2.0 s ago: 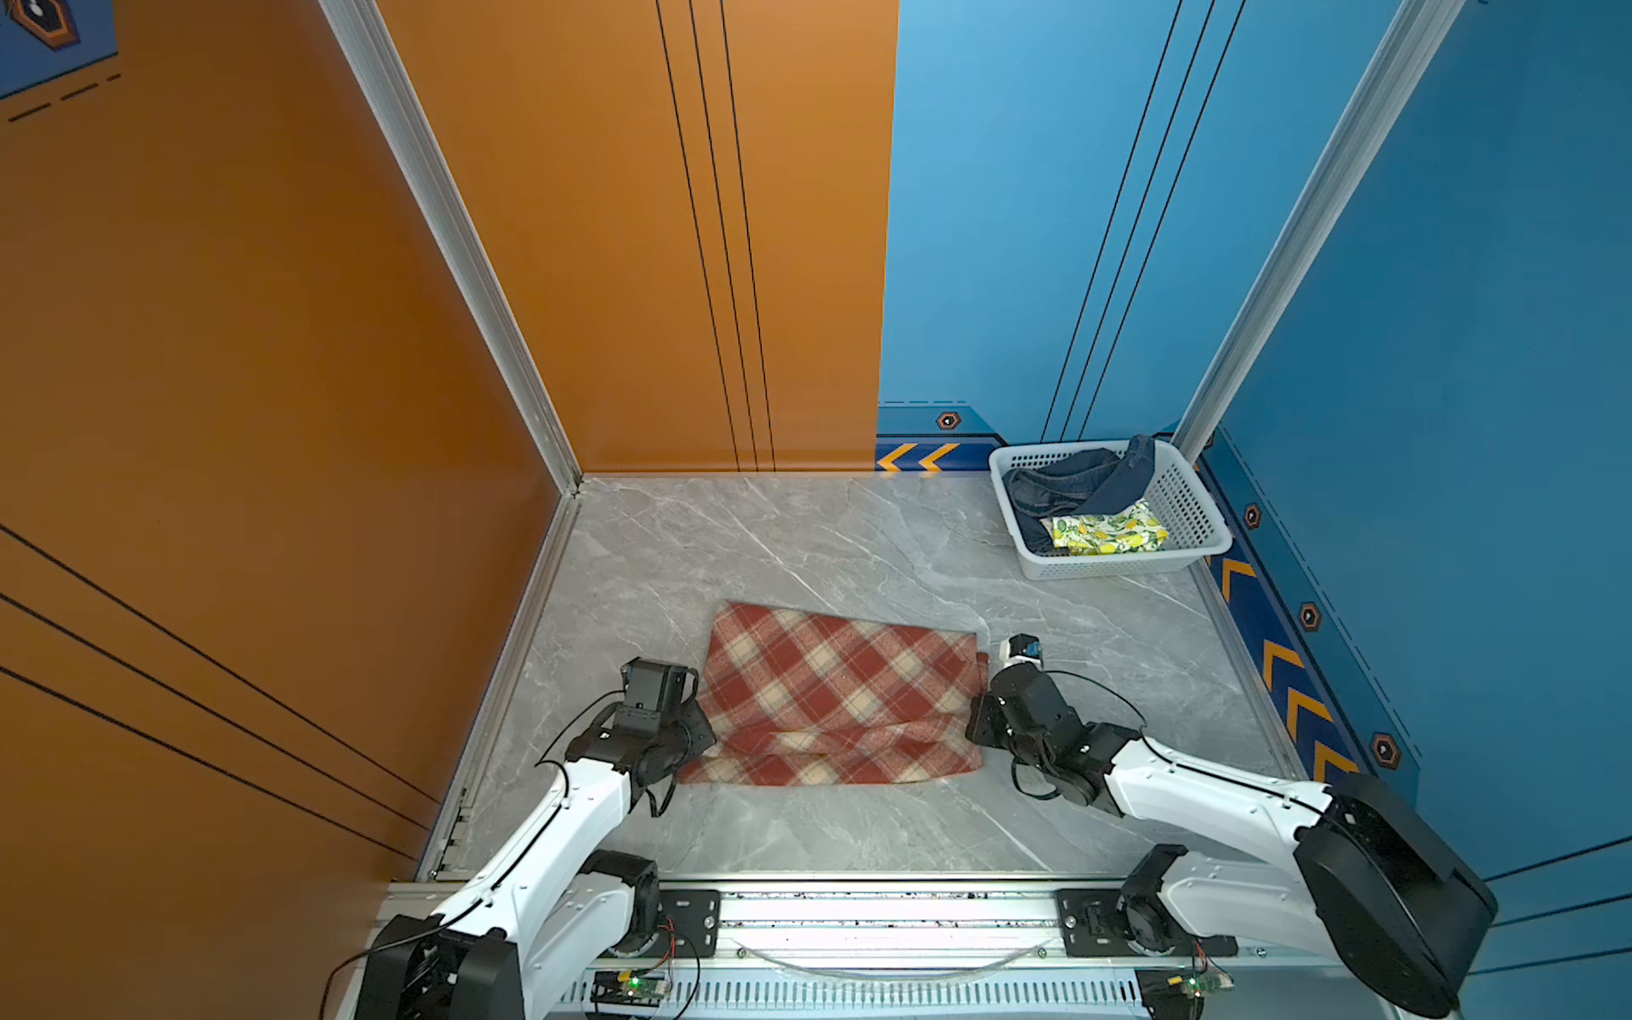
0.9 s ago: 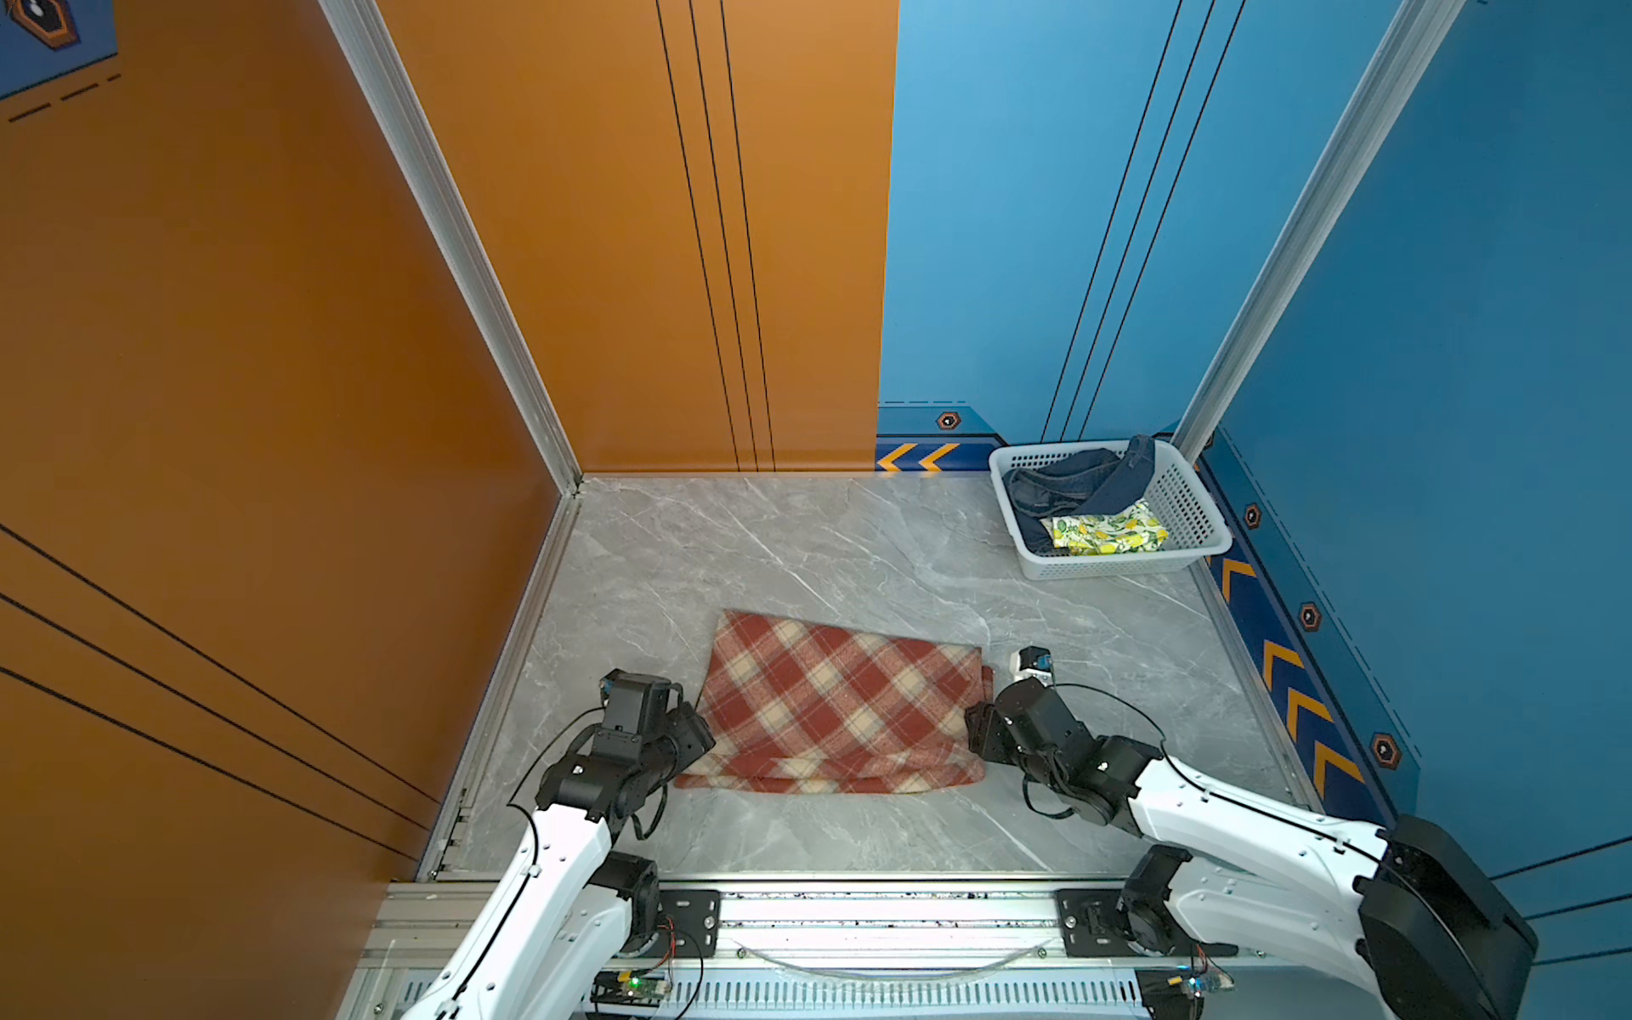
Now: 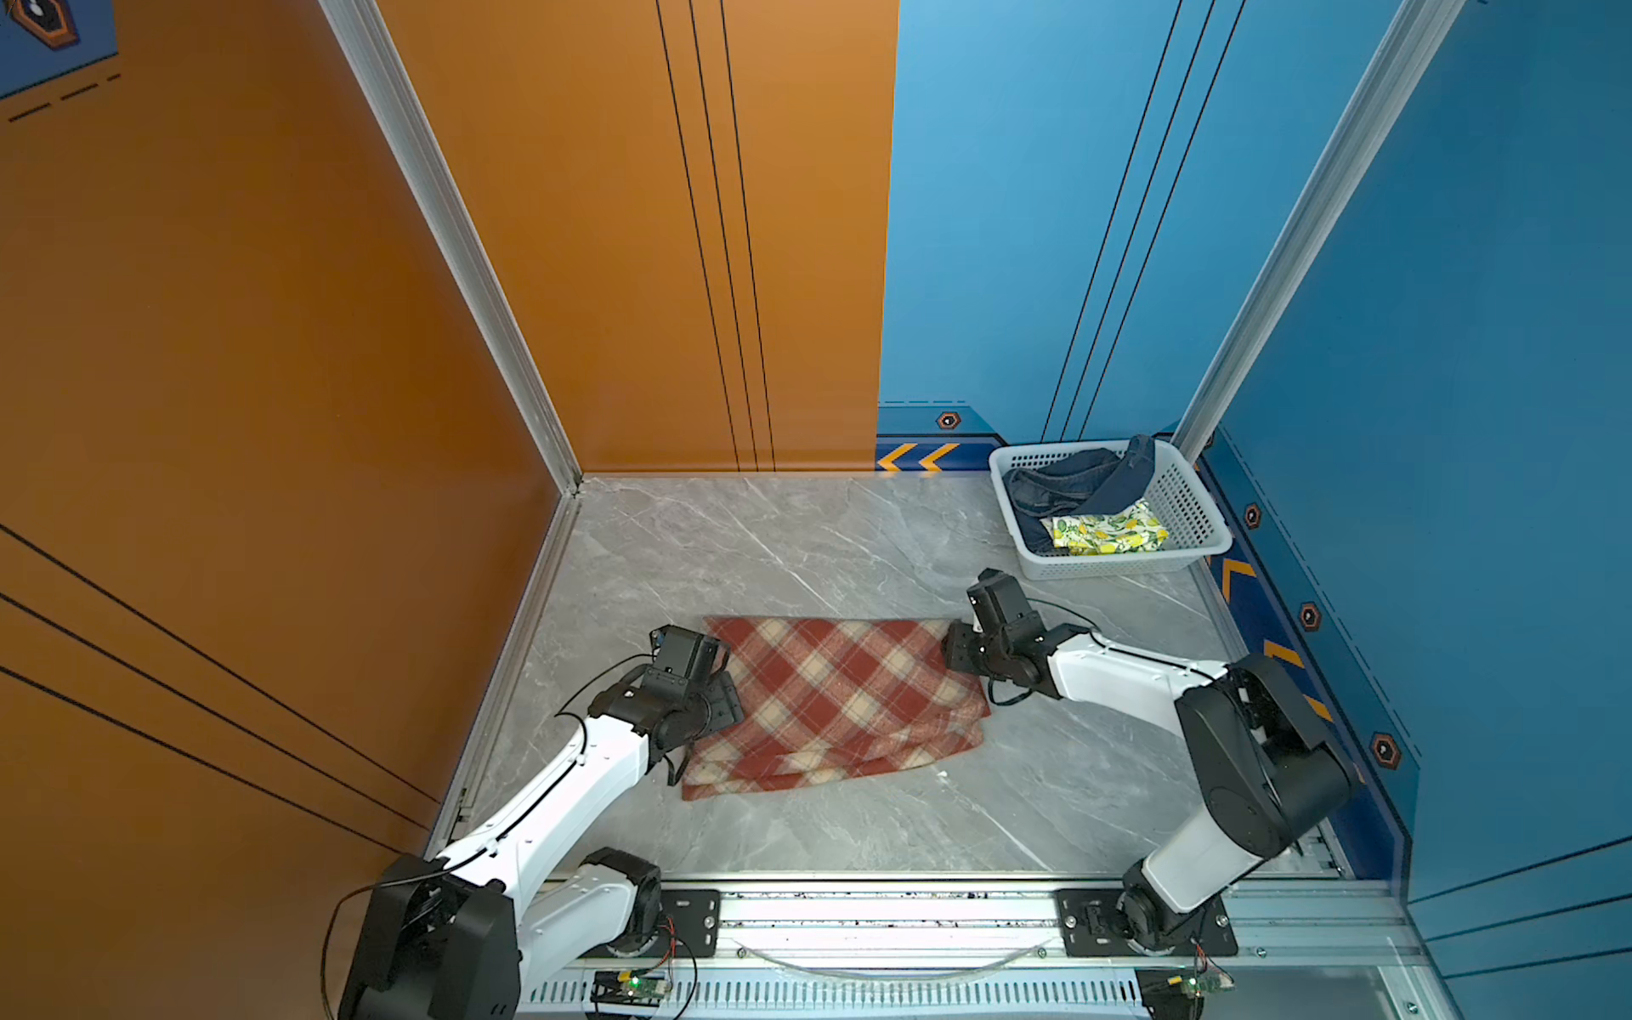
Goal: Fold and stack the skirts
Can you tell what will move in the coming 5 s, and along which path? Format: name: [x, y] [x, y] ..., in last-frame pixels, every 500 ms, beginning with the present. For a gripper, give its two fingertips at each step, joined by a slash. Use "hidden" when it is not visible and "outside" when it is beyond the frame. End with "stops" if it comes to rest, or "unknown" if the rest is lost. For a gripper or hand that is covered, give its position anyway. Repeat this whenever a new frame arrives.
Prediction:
robot's left gripper: [683, 720]/[731, 700] [712, 713]/[759, 702] [749, 739]/[784, 738] [739, 756]/[770, 751] [825, 685]/[868, 702] [917, 678]/[953, 712] [940, 687]/[954, 702] [936, 684]/[948, 695] [935, 684]/[952, 699] [946, 687]/[951, 691] [942, 678]/[944, 679]
robot's right gripper: [942, 646]/[969, 651] [927, 607]/[962, 607] [928, 691]/[952, 690] [949, 721]/[968, 721] [983, 672]/[1009, 682] [989, 708]/[1004, 723] [980, 696]/[991, 713] [961, 699]/[967, 711] stops

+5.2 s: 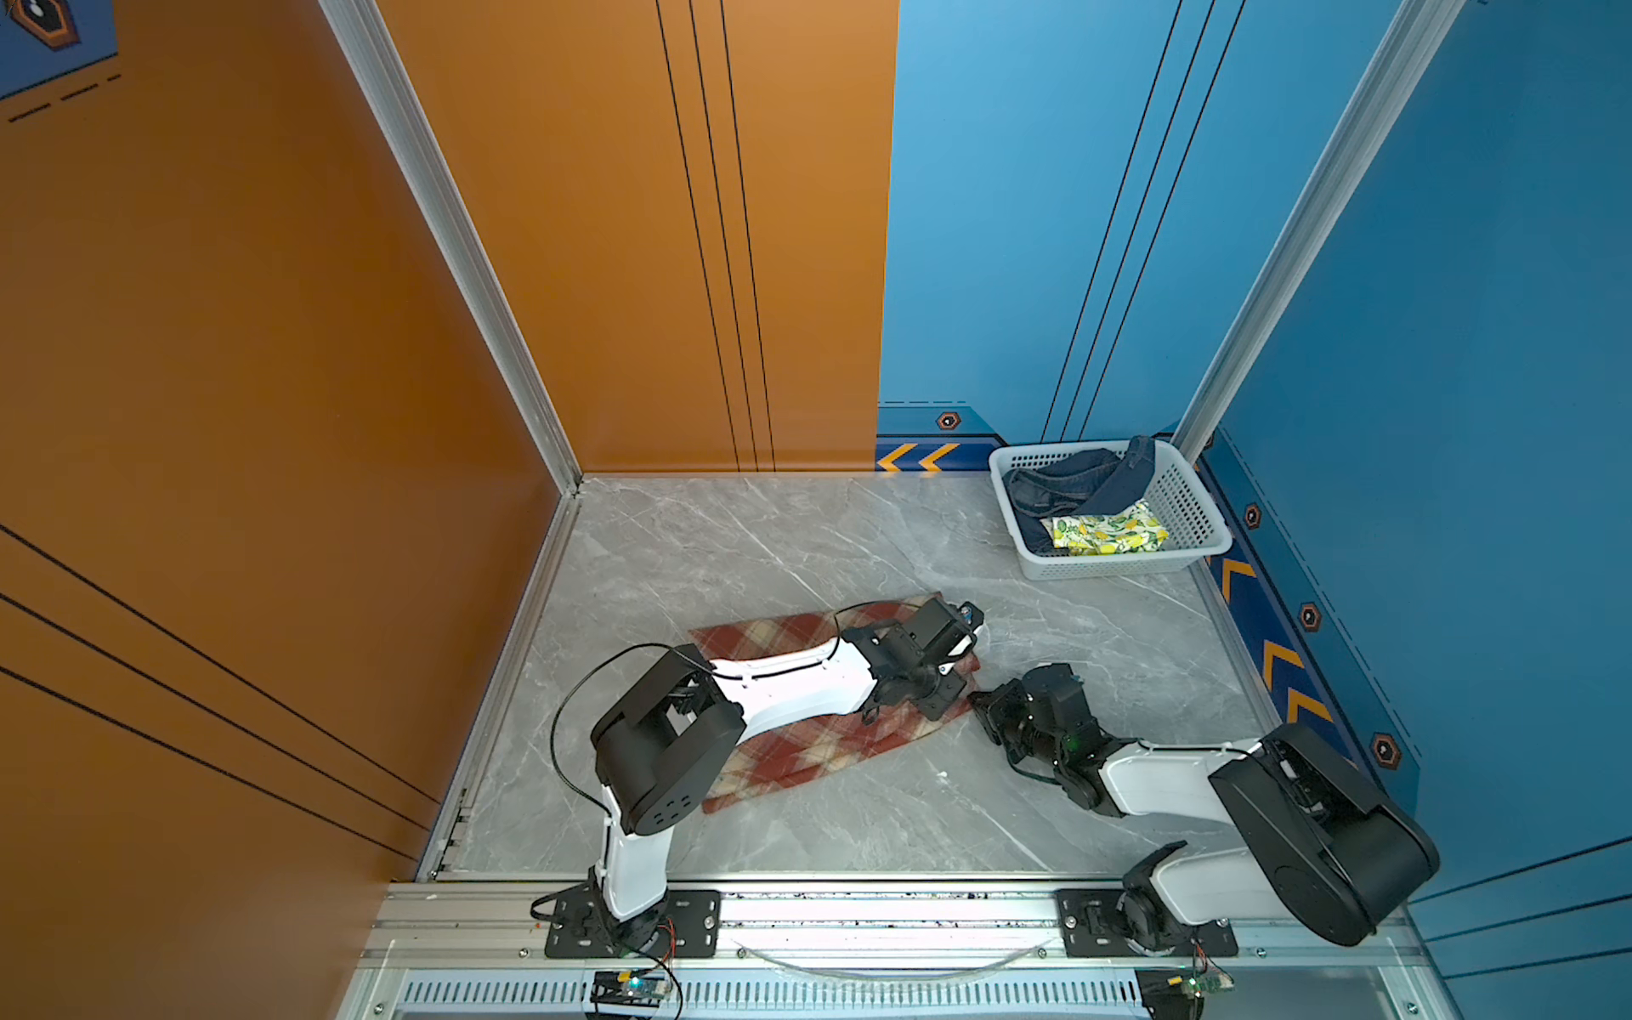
red plaid skirt: [831, 696] [831, 696] [831, 696] [831, 696] [831, 696] [832, 696] [833, 696] [844, 687] [870, 665] stops
robot's left gripper: [942, 678]/[943, 680] [949, 696]/[956, 703] [931, 684]/[962, 706] [844, 652]/[885, 663] [763, 661]/[812, 657] [694, 704]/[743, 686] [689, 720]/[737, 699] [716, 687]/[738, 676] [772, 656]/[780, 653] [810, 646]/[818, 643] [817, 649]/[827, 645]
robot's right gripper: [972, 698]/[973, 700] [983, 670]/[993, 692] [994, 672]/[1013, 706] [958, 671]/[988, 706] [970, 693]/[972, 696] [963, 669]/[998, 691] [953, 649]/[991, 668] [947, 674]/[961, 680] [978, 643]/[980, 644] [902, 624]/[907, 623] [887, 608]/[925, 612]

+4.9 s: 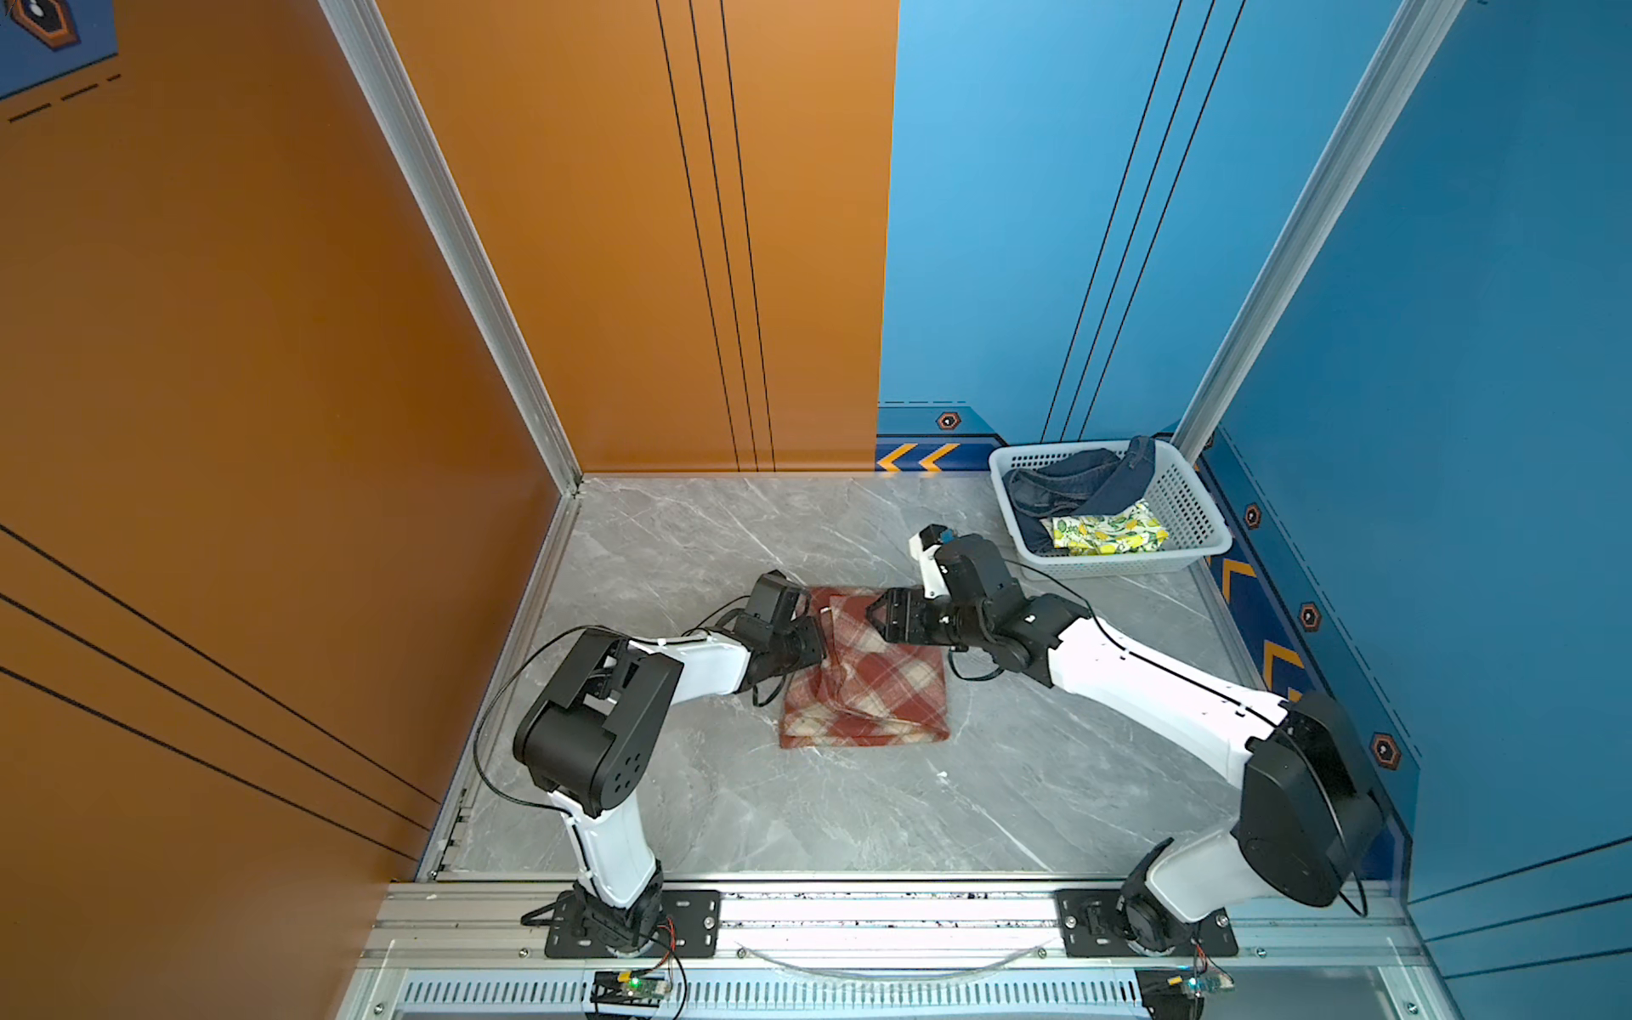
robot's right gripper: [867, 613]/[905, 615] [883, 636]/[925, 634] [847, 680]/[886, 669] [866, 686]/[883, 680] [873, 673]/[874, 673] [853, 665]/[865, 664] [840, 696]/[871, 691] [864, 685]/[866, 685] [849, 669]/[850, 669] [824, 679]/[843, 685] [849, 630]/[878, 642]

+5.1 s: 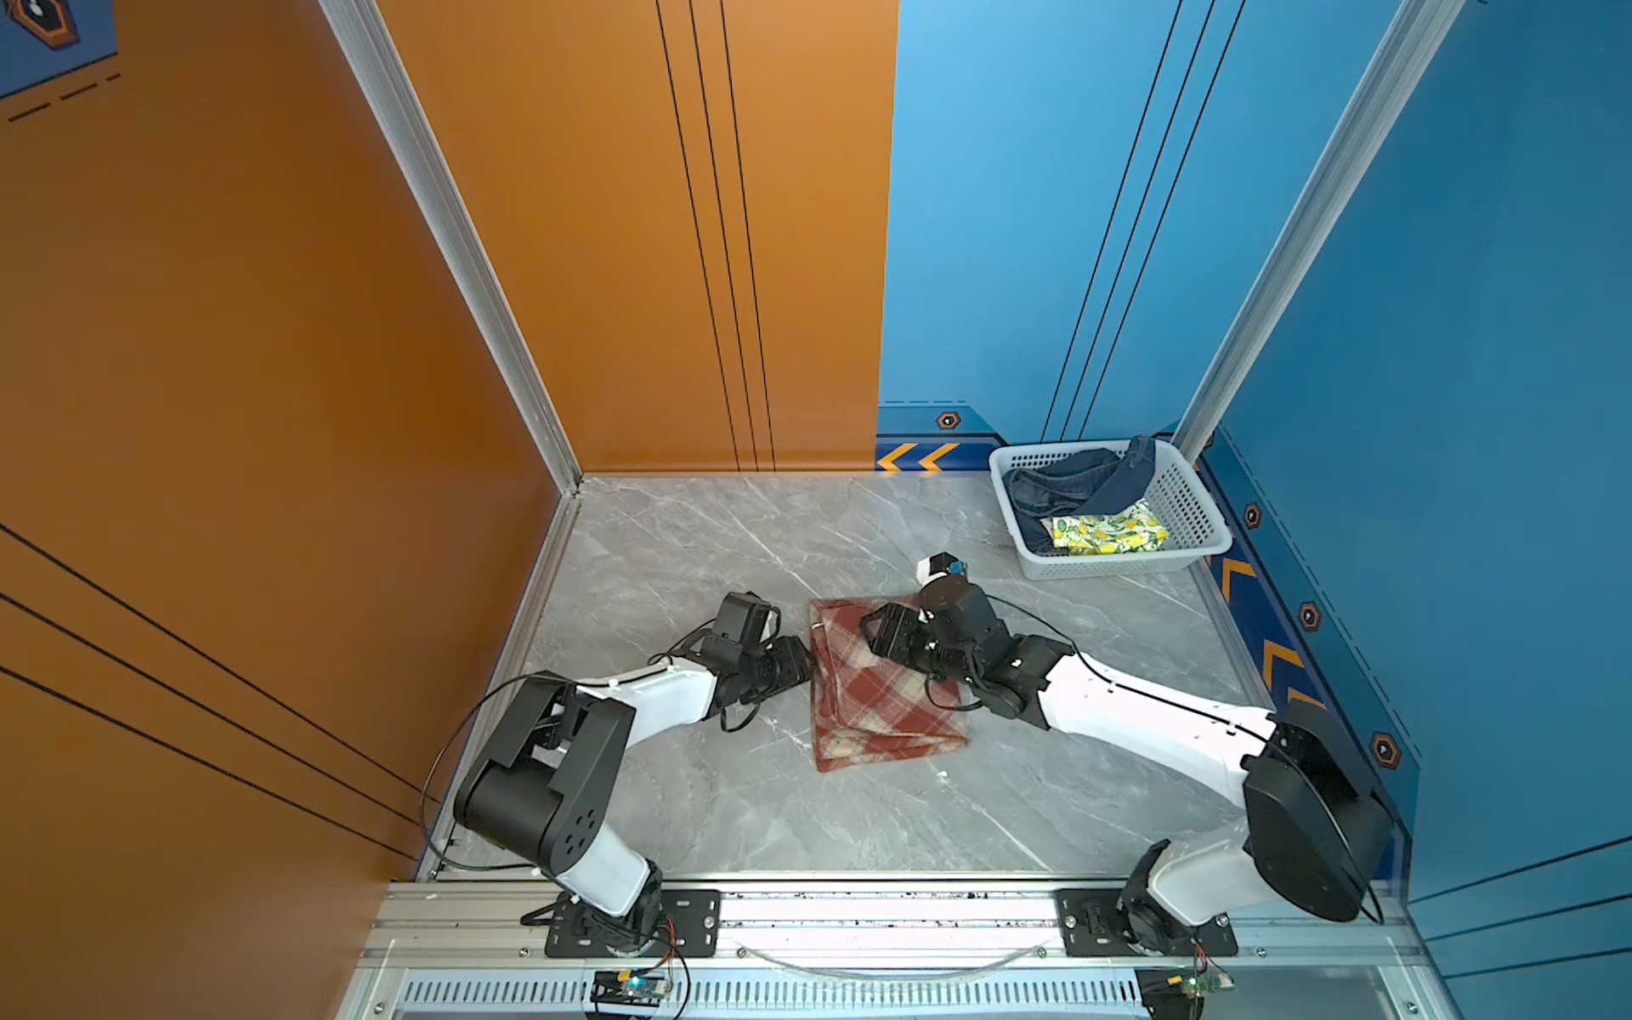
red plaid skirt: [885, 683] [886, 683] [887, 683] [886, 683] [880, 681] [877, 681] [875, 680] [872, 677] [872, 676] [866, 665] [849, 638]
robot's left gripper: [786, 675]/[814, 661] [826, 659]/[856, 654] [849, 684]/[854, 684] [845, 683]/[846, 683] [843, 681]/[843, 681] [843, 681]/[843, 680] [842, 681]/[843, 680] [810, 670]/[833, 666] [756, 677]/[801, 666] [794, 688]/[835, 678] [834, 673]/[837, 673]
robot's right gripper: [861, 623]/[890, 634] [920, 631]/[948, 642] [937, 632]/[957, 638] [916, 650]/[926, 651] [917, 634]/[929, 635] [923, 697]/[937, 697] [904, 628]/[918, 630] [908, 584]/[938, 587] [929, 641]/[968, 644] [920, 665]/[958, 669] [914, 667]/[950, 670]

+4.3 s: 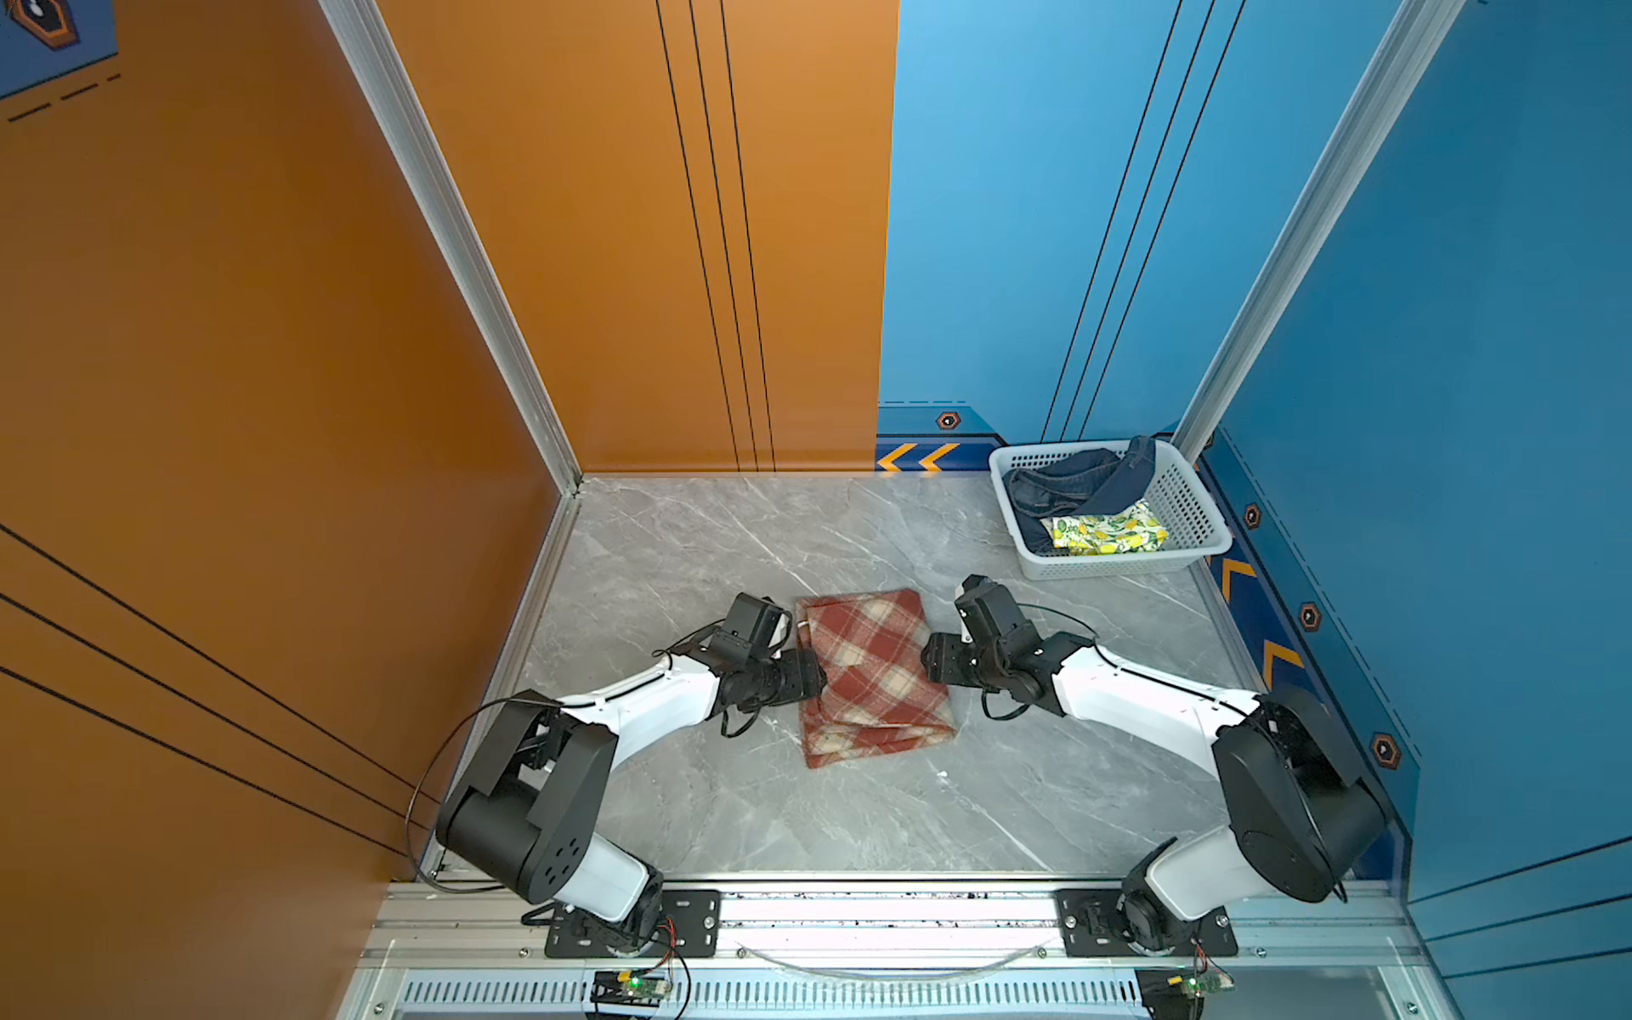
red plaid skirt: [872, 676] [856, 649] [840, 622] [758, 576] [660, 525] [652, 522] [643, 519] stops
blue denim skirt: [1079, 487] [1079, 487] [1079, 487] [1079, 487] [1079, 487] [1077, 487] [1075, 487] [1078, 485] [1089, 479] [1082, 458] [1048, 436]
robot's left gripper: [781, 690]/[825, 679] [817, 682]/[836, 678] [806, 643]/[810, 641] [690, 577]/[692, 573] [646, 535]/[647, 530] [638, 565]/[657, 517] [671, 578]/[714, 540] [688, 579]/[747, 557] [723, 588]/[777, 571] [714, 573]/[767, 554] [700, 571]/[751, 550]
robot's right gripper: [923, 657]/[960, 660] [913, 669]/[950, 673] [921, 642]/[959, 644] [918, 632]/[957, 630] [932, 605]/[972, 604] [1033, 509]/[1077, 525] [1023, 464]/[1067, 485] [1026, 468]/[1027, 469] [1082, 388]/[1083, 389] [1141, 319]/[1143, 320] [1098, 278]/[1100, 279]

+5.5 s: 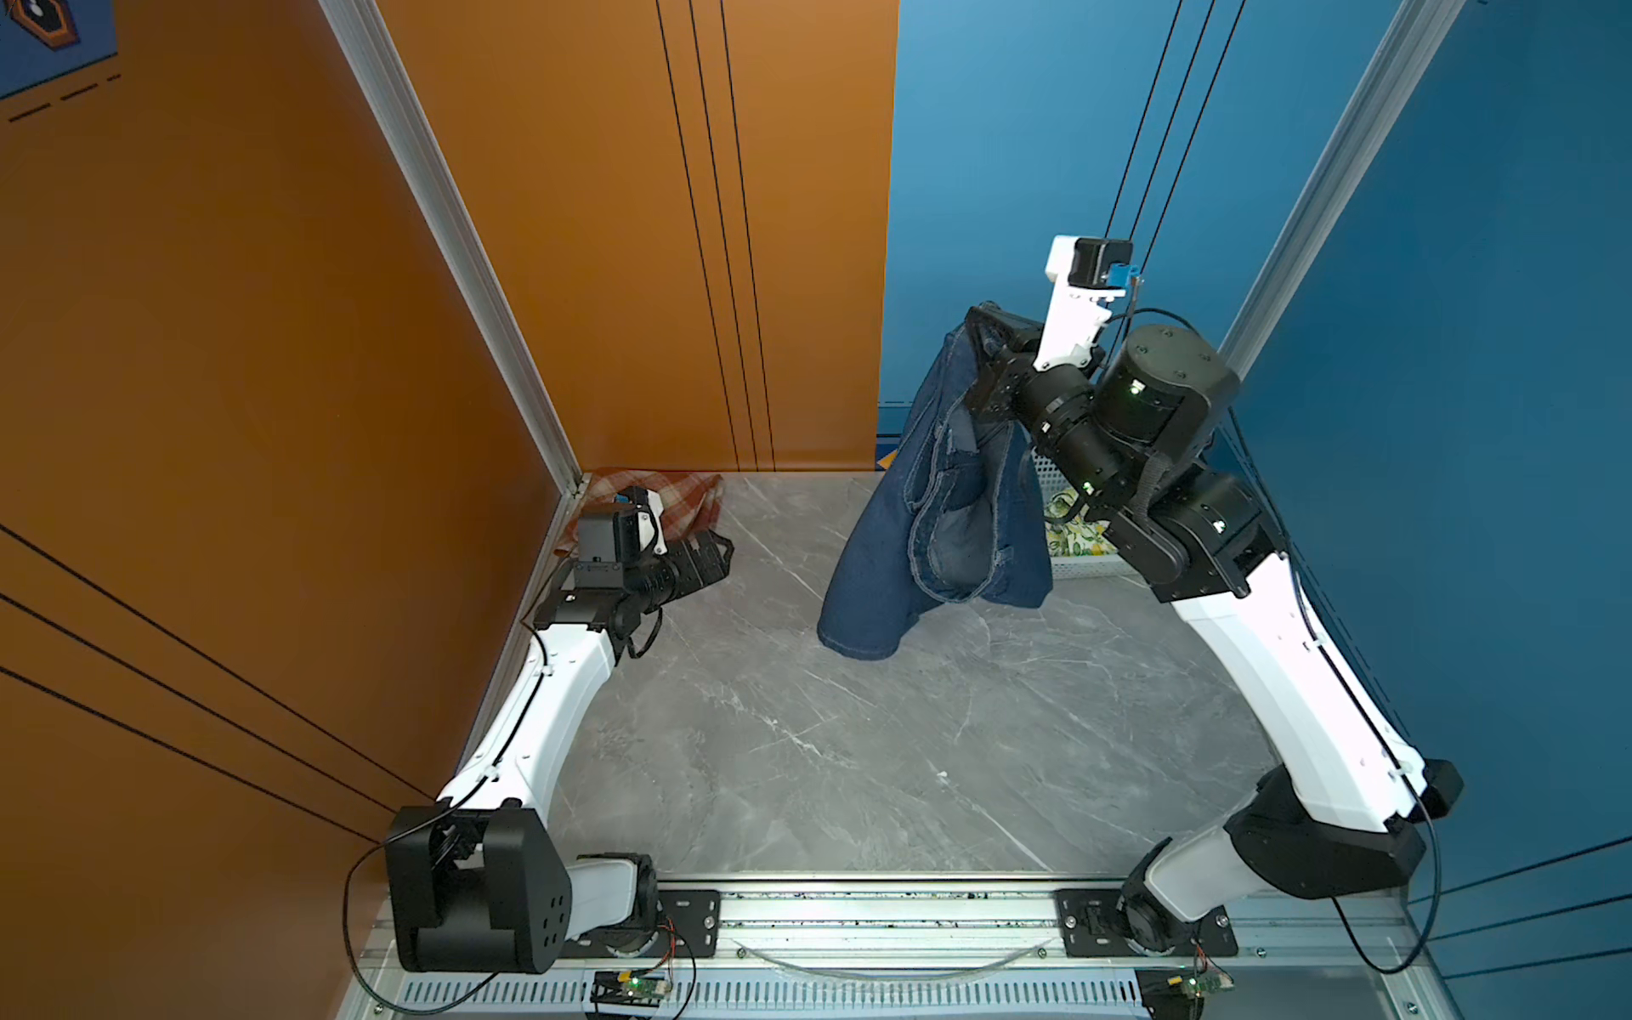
blue denim skirt: [946, 502] [905, 569] [907, 590] [910, 592] [892, 598] [893, 611] [912, 642] [921, 650] [922, 650] [916, 643] [905, 619]
robot's left gripper: [678, 568]/[729, 545] [664, 569]/[714, 542] [677, 580]/[726, 554] [676, 585]/[726, 558] [674, 589]/[723, 560] [663, 589]/[711, 558] [665, 596]/[716, 566] [738, 649]/[788, 630] [757, 654]/[797, 641] [773, 640]/[793, 632] [784, 606]/[786, 605]
robot's right gripper: [976, 312]/[979, 312] [978, 399]/[1021, 408] [923, 560]/[973, 551] [901, 627]/[940, 605] [900, 596]/[901, 596] [929, 438]/[930, 438] [989, 670]/[990, 670] [1004, 703]/[1008, 702] [1003, 703]/[1005, 702] [996, 701]/[998, 701] [1004, 673]/[1005, 673]

